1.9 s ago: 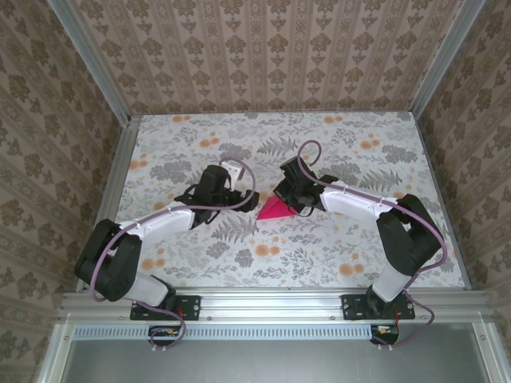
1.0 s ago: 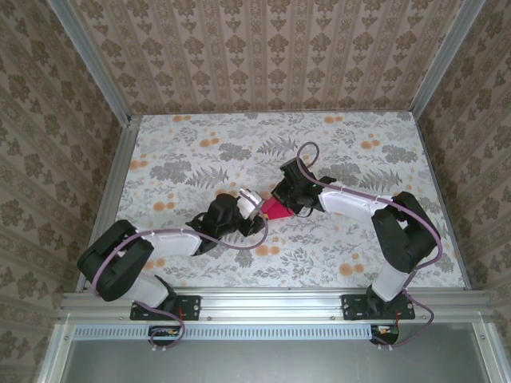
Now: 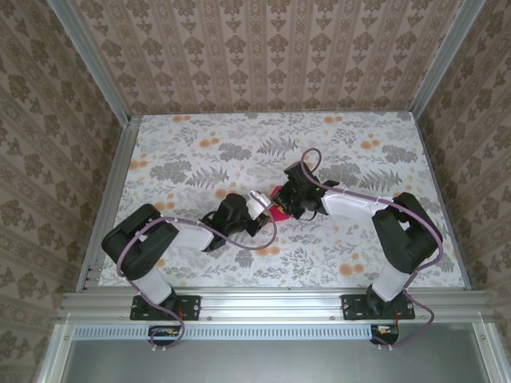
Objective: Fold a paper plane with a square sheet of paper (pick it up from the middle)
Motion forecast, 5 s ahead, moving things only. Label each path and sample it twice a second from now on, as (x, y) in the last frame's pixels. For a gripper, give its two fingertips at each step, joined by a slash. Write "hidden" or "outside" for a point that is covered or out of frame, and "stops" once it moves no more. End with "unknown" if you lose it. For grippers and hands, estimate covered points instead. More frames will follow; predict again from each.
robot's left gripper: (265, 208)/(269, 213) (265, 210)/(268, 213) (263, 214)/(265, 215) (264, 215)/(266, 216) (269, 218)/(270, 218) (269, 218)/(270, 219) (269, 218)/(271, 219) (267, 216)/(272, 218) (261, 210)/(269, 211) (259, 214)/(265, 214) (267, 213)/(269, 213)
robot's right gripper: (275, 202)/(278, 206) (278, 188)/(287, 199) (278, 198)/(287, 205) (274, 202)/(281, 208) (271, 202)/(278, 207) (275, 206)/(284, 212) (273, 204)/(284, 211) (276, 203)/(288, 210) (279, 205)/(288, 210) stops

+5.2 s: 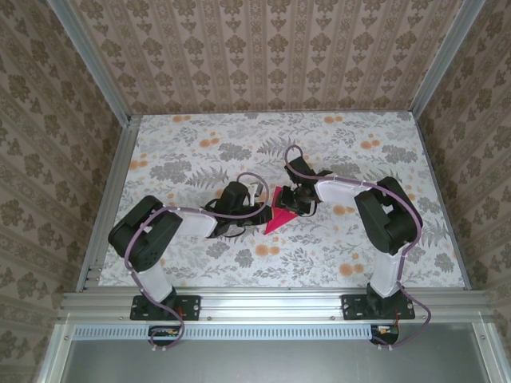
robot's right gripper: (280, 207)/(289, 211) (278, 207)/(289, 211) (278, 208)/(290, 212) (280, 209)/(290, 212) (280, 209)/(290, 213) (281, 209)/(290, 213) (282, 209)/(290, 213) (282, 209)/(290, 213) (280, 207)/(289, 211) (279, 192)/(285, 195) (275, 209)/(275, 209)

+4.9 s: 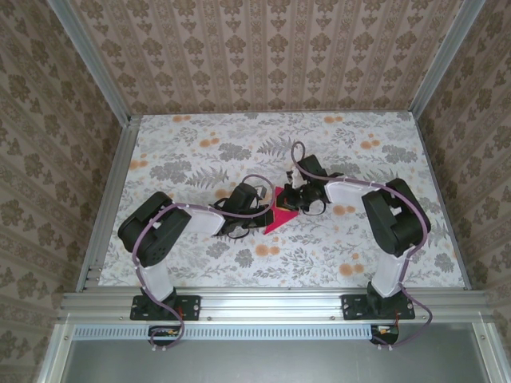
robot's right gripper: (276, 206)/(276, 206) (276, 212)/(276, 212) (277, 209)/(277, 209) (278, 208)/(278, 209) (272, 215)/(272, 215) (272, 215)/(272, 215) (273, 213)/(273, 214) (276, 208)/(276, 208) (279, 199)/(280, 199) (287, 187)/(288, 188) (292, 173)/(294, 174)

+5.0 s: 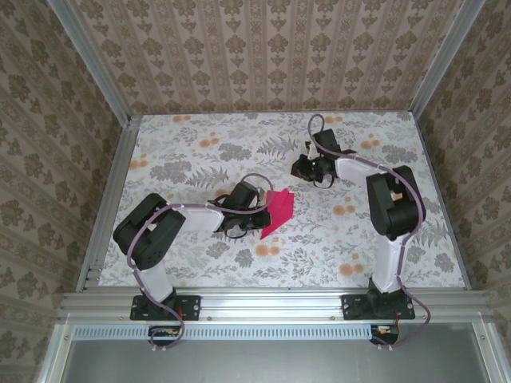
robot's left gripper: (268, 222)/(268, 222) (268, 222)/(268, 222) (268, 223)/(268, 223) (271, 225)/(272, 224) (268, 230)/(270, 230) (268, 232)/(270, 232) (266, 235)/(268, 235) (262, 243)/(263, 243) (257, 225)/(259, 225) (271, 219)/(271, 219) (270, 223)/(271, 223)
robot's right gripper: (292, 173)/(294, 174) (276, 199)/(278, 200) (274, 211)/(276, 212) stops

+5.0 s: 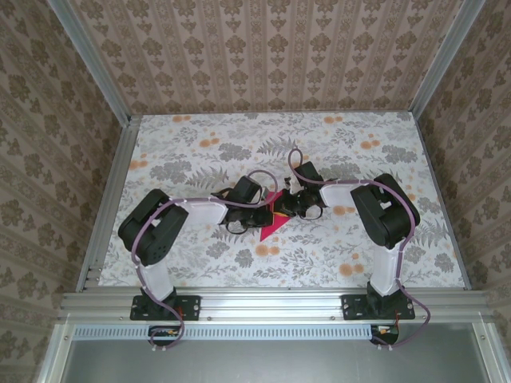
robot's left gripper: (270, 223)/(271, 223) (265, 238)/(266, 238) (263, 232)/(265, 232) (264, 229)/(264, 229) (264, 229)/(264, 229) (264, 229)/(264, 229) (265, 230)/(265, 230) (265, 233)/(266, 233) (241, 212)/(257, 208) (221, 220)/(242, 211) (218, 223)/(239, 212)
robot's right gripper: (274, 212)/(275, 213) (274, 212)/(275, 212) (274, 211)/(275, 212) (273, 211)/(274, 211) (269, 211)/(270, 212) (268, 217)/(269, 217) (277, 199)/(278, 200) (291, 180)/(295, 182) (282, 197)/(292, 201) (273, 208)/(283, 212) (270, 207)/(277, 210)

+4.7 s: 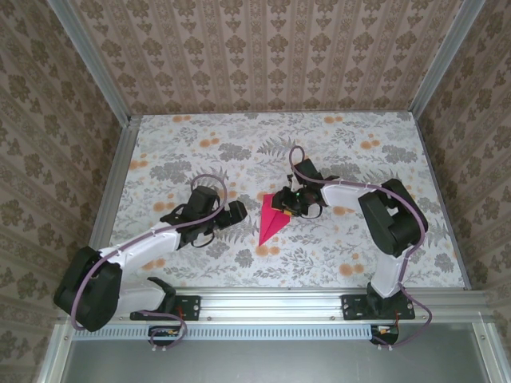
red folded paper: (274, 215) (271, 212) (265, 201) (256, 182) (254, 181) (254, 183) (255, 184) (243, 188) (226, 192) (229, 197) (236, 201)
robot's left gripper: (219, 221)/(242, 211) (218, 223)/(238, 210) (224, 214)/(239, 202) (240, 202)/(252, 194) (244, 191)/(250, 187) (244, 191)/(249, 187) (246, 190)/(247, 189) (239, 195)/(239, 194) (217, 194)/(217, 194) (230, 198)/(233, 199) (229, 196)/(250, 199)
robot's right gripper: (273, 207)/(281, 211) (267, 204)/(270, 205) (263, 186)/(263, 186) (256, 170)/(256, 170) (256, 174)/(256, 174) (256, 174)/(256, 174) (256, 174)/(256, 174) (272, 174)/(276, 181) (294, 177)/(309, 182) (319, 179)/(337, 186) (316, 185)/(333, 193)

